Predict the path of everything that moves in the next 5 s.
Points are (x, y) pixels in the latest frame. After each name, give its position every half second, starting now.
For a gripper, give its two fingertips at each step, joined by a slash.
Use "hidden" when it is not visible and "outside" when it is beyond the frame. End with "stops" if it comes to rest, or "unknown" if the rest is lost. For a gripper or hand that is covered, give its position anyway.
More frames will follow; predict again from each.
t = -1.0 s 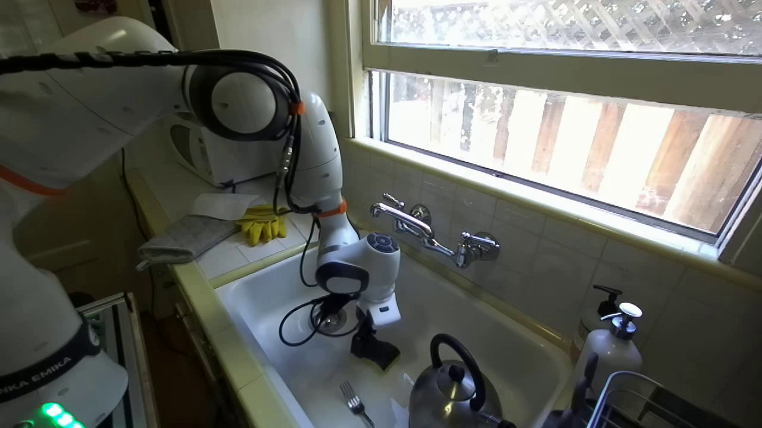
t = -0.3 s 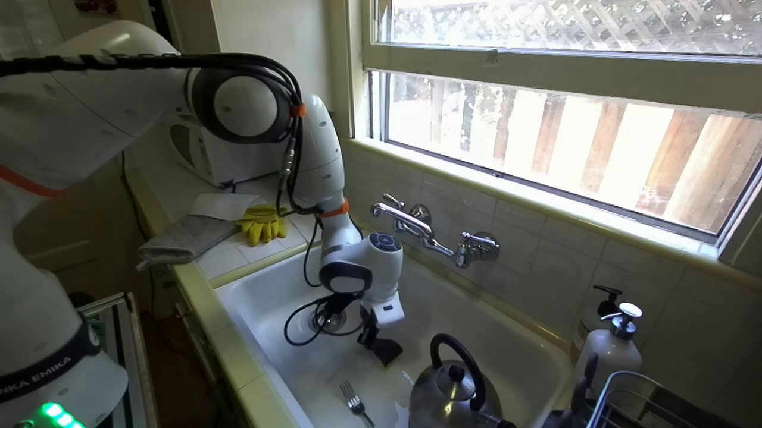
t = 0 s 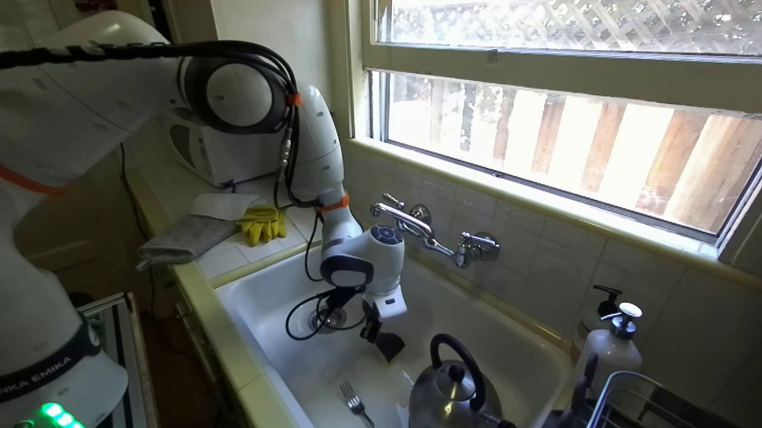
gripper: (371, 341)/(373, 337) (371, 330)/(373, 326) (368, 330)/(370, 325) (367, 329)/(370, 325) (367, 329)/(370, 325) (365, 333)/(372, 320) (361, 338)/(374, 313) (363, 347)/(377, 322) (371, 353)/(384, 327) (376, 354)/(388, 328) (377, 356)/(387, 334)

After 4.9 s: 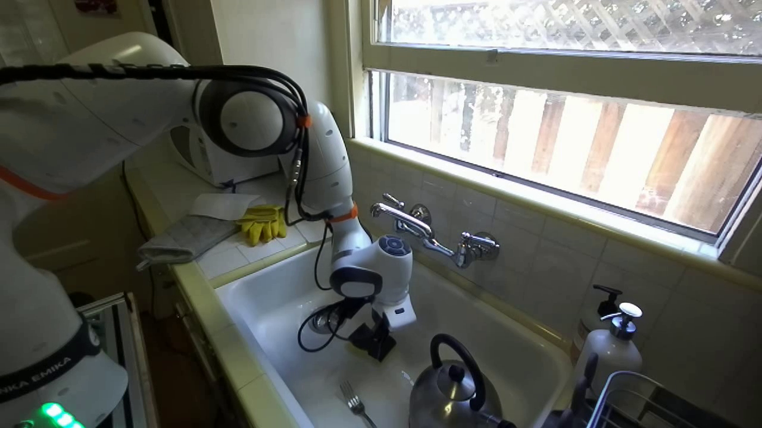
dark green and yellow sponge: (371, 344) (372, 336) (373, 329) (368, 317) (365, 318) (363, 320) (361, 324) (377, 336) (389, 338) stops
gripper: (377, 356)/(388, 331) (381, 353)/(386, 341) (382, 341)/(384, 337) (377, 326)/(379, 323) (373, 328)/(375, 324) (372, 330)/(374, 326) (370, 333)/(375, 323) (368, 336)/(379, 312) (368, 338)/(376, 311) (373, 335)/(370, 306) (371, 322)/(361, 294)

